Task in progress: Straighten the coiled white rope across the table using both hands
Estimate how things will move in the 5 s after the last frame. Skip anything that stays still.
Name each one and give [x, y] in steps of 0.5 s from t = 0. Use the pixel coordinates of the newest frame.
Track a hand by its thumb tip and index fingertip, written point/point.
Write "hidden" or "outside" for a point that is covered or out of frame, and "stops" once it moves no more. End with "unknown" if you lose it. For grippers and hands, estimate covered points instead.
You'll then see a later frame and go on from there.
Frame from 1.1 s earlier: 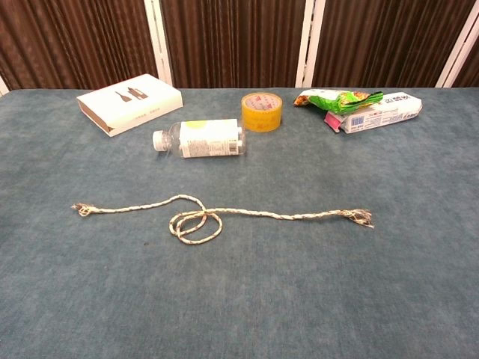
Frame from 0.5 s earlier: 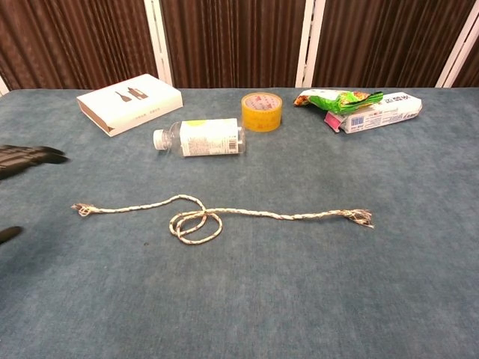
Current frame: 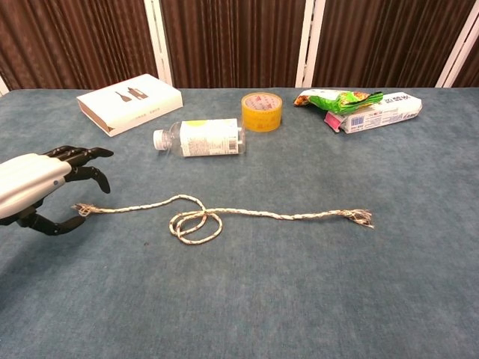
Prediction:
left robot hand: [84, 218]/[107, 191] [89, 212]/[99, 201] [88, 215]/[91, 208] [84, 215]/[86, 210] [85, 212]/[87, 206] [76, 209]/[78, 205] [71, 206]/[73, 201] [71, 205]/[73, 200] [68, 203]/[70, 199] [65, 201]/[68, 197] [49, 194]/[52, 190]
right robot hand: outside outside outside outside outside [392, 233]/[367, 209] [366, 221]/[352, 206] [356, 219]/[347, 212] [355, 220]/[350, 214] [361, 212]/[356, 206] [392, 197]/[388, 191]

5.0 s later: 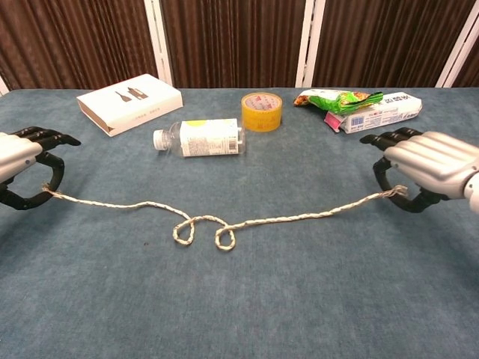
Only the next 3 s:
white braided rope: [225, 215] [243, 210] [262, 205] [272, 202] [274, 204] [275, 209] [275, 209]
left robot hand: [49, 194]/[52, 190] [38, 194]/[41, 189] [35, 196]/[38, 191] [36, 199]/[39, 195] [37, 202]/[42, 198] [36, 204]/[57, 175] [17, 202]/[50, 149]
right robot hand: [392, 197]/[388, 191] [444, 182]/[440, 175] [476, 174]/[472, 167] outside outside outside outside

